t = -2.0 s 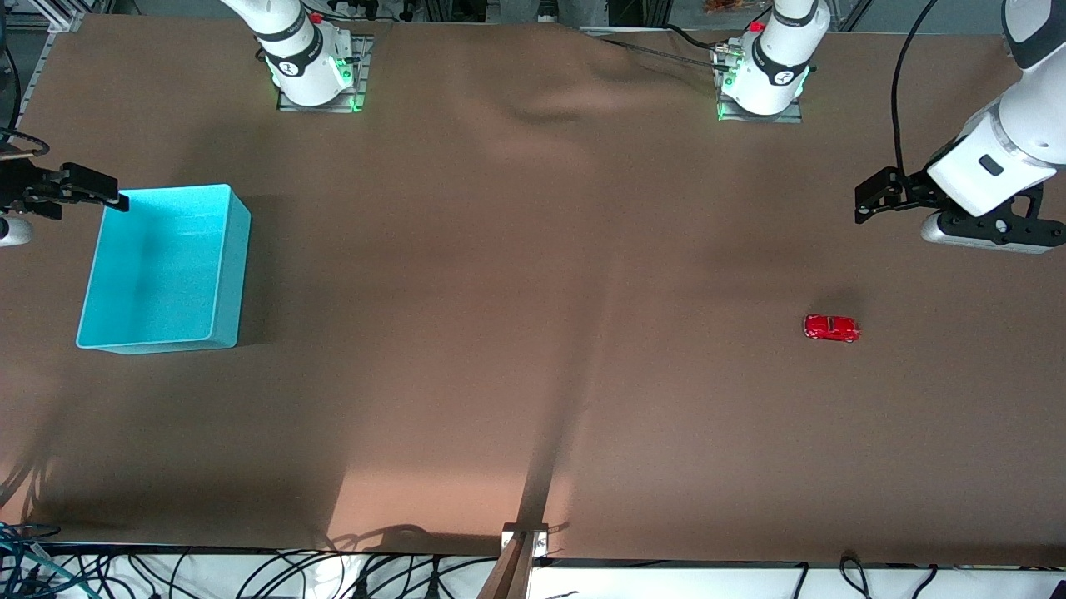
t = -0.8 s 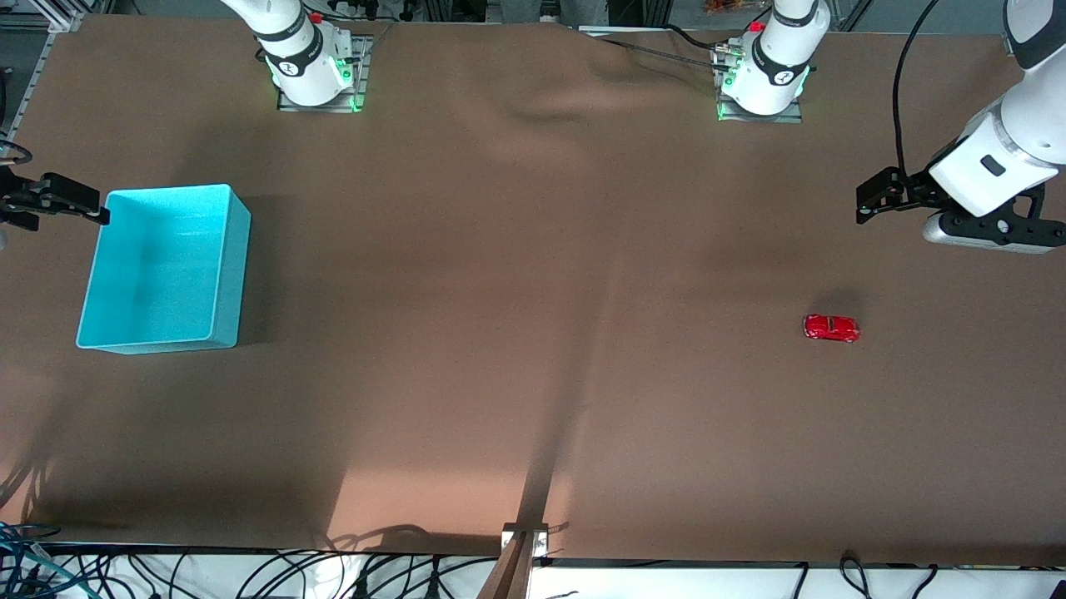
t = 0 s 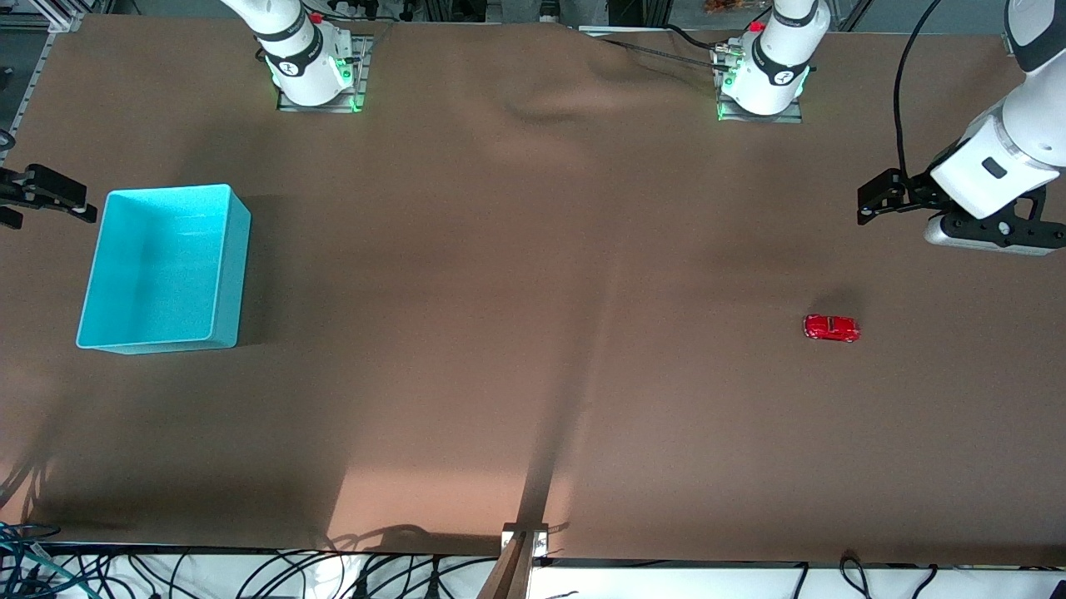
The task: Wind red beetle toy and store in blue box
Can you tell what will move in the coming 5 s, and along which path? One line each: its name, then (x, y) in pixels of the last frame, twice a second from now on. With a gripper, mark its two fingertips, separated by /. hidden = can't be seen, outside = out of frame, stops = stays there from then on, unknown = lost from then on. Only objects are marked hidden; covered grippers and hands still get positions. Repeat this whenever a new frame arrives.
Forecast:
robot's left gripper: (863, 217)/(927, 224) (863, 217)/(928, 224) (862, 217)/(926, 226) (885, 229)/(943, 253) (882, 253)/(918, 295) (863, 307)/(877, 354) (847, 307)/(849, 351) (841, 302)/(842, 344) (836, 314)/(837, 335) (836, 315)/(836, 334) (855, 316)/(855, 336)
robot's right gripper: (29, 226)/(96, 220) (29, 226)/(96, 220) (35, 228)/(102, 220) (35, 228)/(103, 220) (61, 232)/(129, 222) (88, 230)/(155, 220) (84, 229)/(151, 220) stops

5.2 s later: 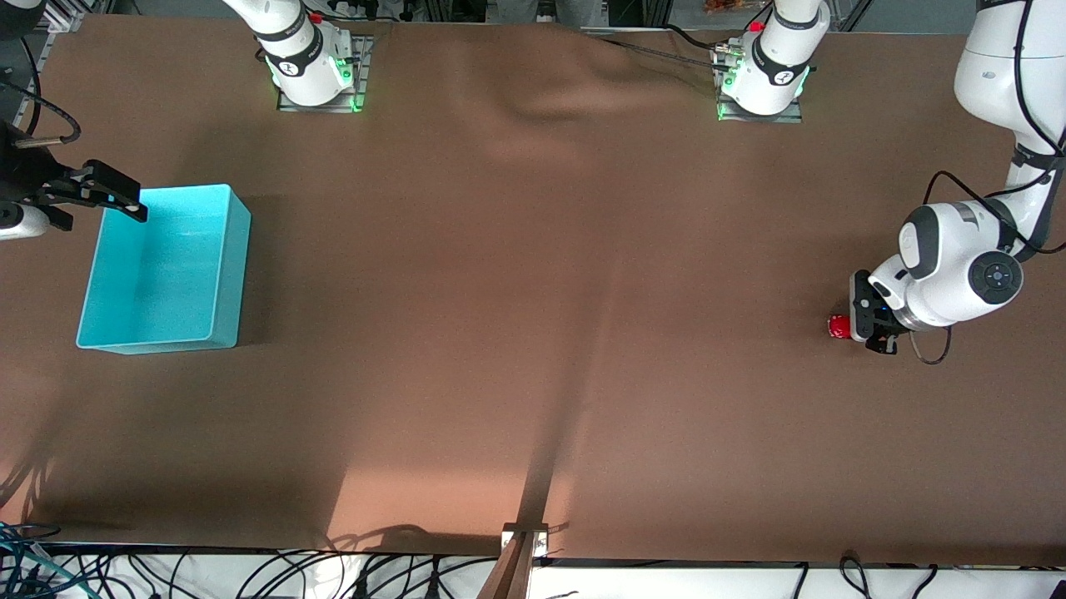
red beetle toy car: (855, 328) (890, 332) (901, 333) (896, 331) (789, 319) (584, 298) (423, 282) (277, 268) stops
robot's left gripper: (873, 318)/(874, 338) (903, 321)/(904, 340) (908, 321)/(910, 341) (906, 320)/(907, 349) (920, 322)/(923, 365) (936, 329)/(940, 374) (964, 336)/(973, 385) (974, 322)/(995, 372) (966, 310)/(998, 358) (935, 302)/(987, 344) (870, 267)/(932, 286)
robot's right gripper: (77, 229)/(144, 220) (77, 229)/(144, 220) (77, 229)/(144, 220) (78, 229)/(145, 220) (78, 228)/(145, 220) (78, 228)/(145, 220) (79, 229)/(146, 220) (91, 224)/(155, 215) (128, 255)/(183, 231) (172, 280)/(205, 238) (228, 282)/(246, 240)

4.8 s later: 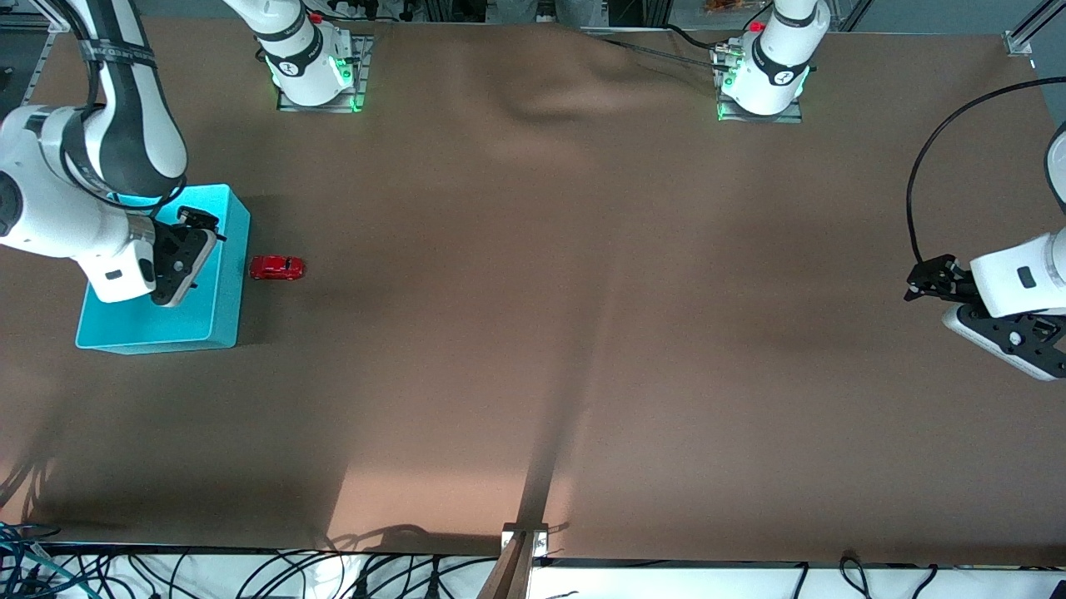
red beetle toy car: (277, 268) (277, 268) (277, 268) (277, 268) (275, 271) (210, 263) (142, 235) (152, 223) (175, 223) (197, 228) (197, 228)
robot's left gripper: (897, 285)/(957, 313) (852, 233)/(913, 247) (863, 199)/(926, 212) (840, 189)/(904, 201) (852, 194)/(916, 205) (856, 195)/(920, 205) (859, 197)/(924, 207) (867, 192)/(933, 202) stops
robot's right gripper: (210, 284)/(232, 241) (245, 285)/(258, 244) (272, 292)/(280, 253) (283, 284)/(286, 263) (270, 289)/(273, 266) (187, 273)/(191, 247) (147, 250)/(149, 224) (164, 239)/(166, 216) (192, 242)/(193, 220) (197, 252)/(197, 212) (171, 275)/(168, 229)

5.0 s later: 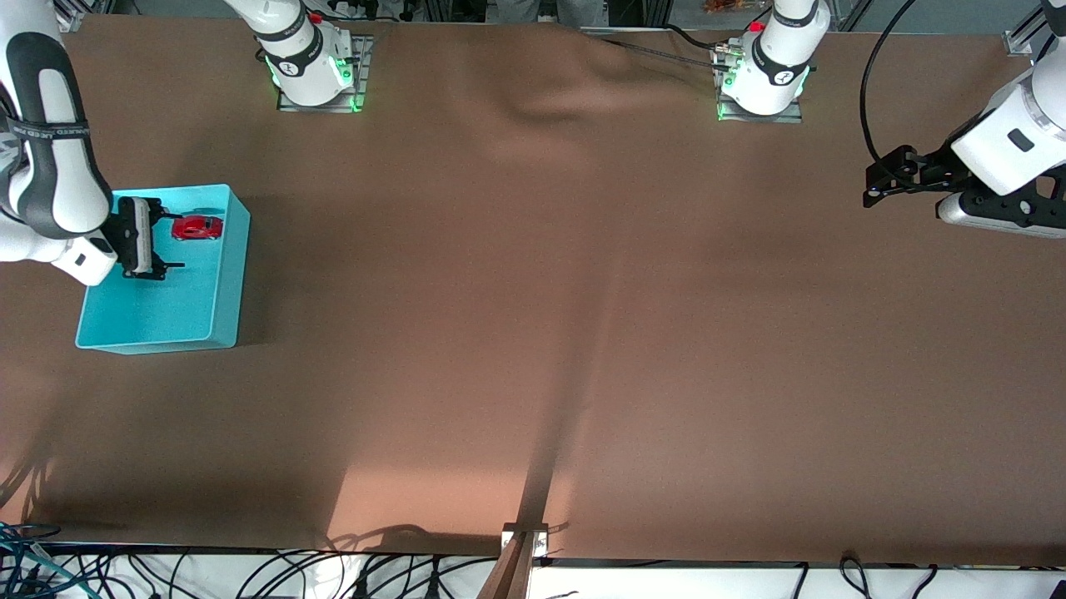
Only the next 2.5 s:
robot's right gripper: (171, 275)/(168, 229) (124, 280)/(138, 227) (92, 259)/(142, 231) (97, 208)/(161, 201) (122, 181)/(184, 176) (109, 207)/(174, 203)

